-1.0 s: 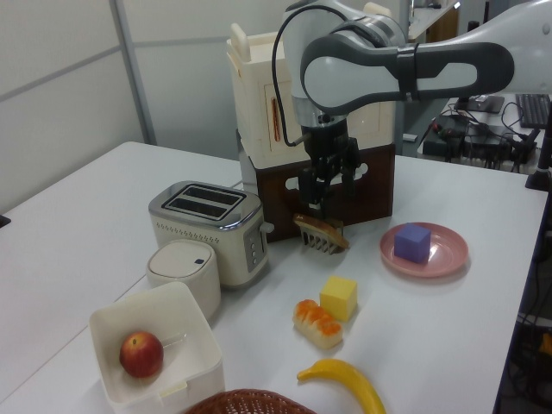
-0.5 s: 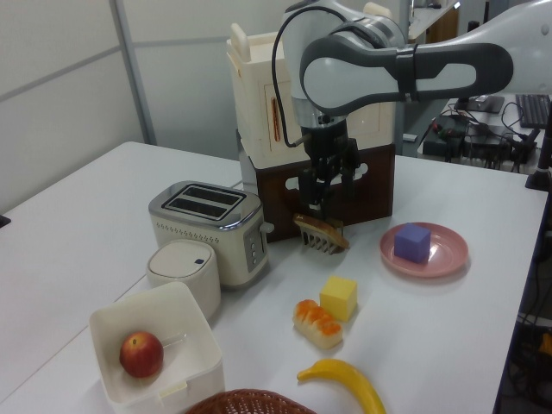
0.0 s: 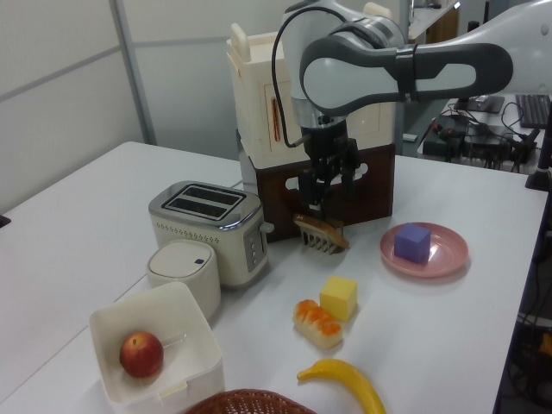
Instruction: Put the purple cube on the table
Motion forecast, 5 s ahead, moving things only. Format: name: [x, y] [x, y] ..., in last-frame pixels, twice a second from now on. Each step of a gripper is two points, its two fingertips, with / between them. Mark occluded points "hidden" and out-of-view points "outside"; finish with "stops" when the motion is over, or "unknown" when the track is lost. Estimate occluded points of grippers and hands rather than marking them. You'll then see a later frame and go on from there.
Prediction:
purple cube: [412, 243] [412, 243] [412, 243] [412, 243] [412, 243] [413, 241] [405, 232] [386, 248] [377, 277] [341, 282] [332, 294]
yellow cube: [338, 298] [338, 298] [338, 298] [338, 298] [338, 298] [338, 298] [338, 298] [338, 298] [335, 298] [311, 291] [305, 289]
gripper: [348, 195]/[321, 218] [358, 188]/[333, 210] [400, 177]/[380, 196] [417, 195]/[398, 214] [425, 218]/[406, 238] [424, 229]/[408, 247] [419, 214]/[408, 226] [392, 240]/[382, 253] [385, 269]/[377, 284] [347, 272]/[335, 288] [341, 261]/[322, 287]

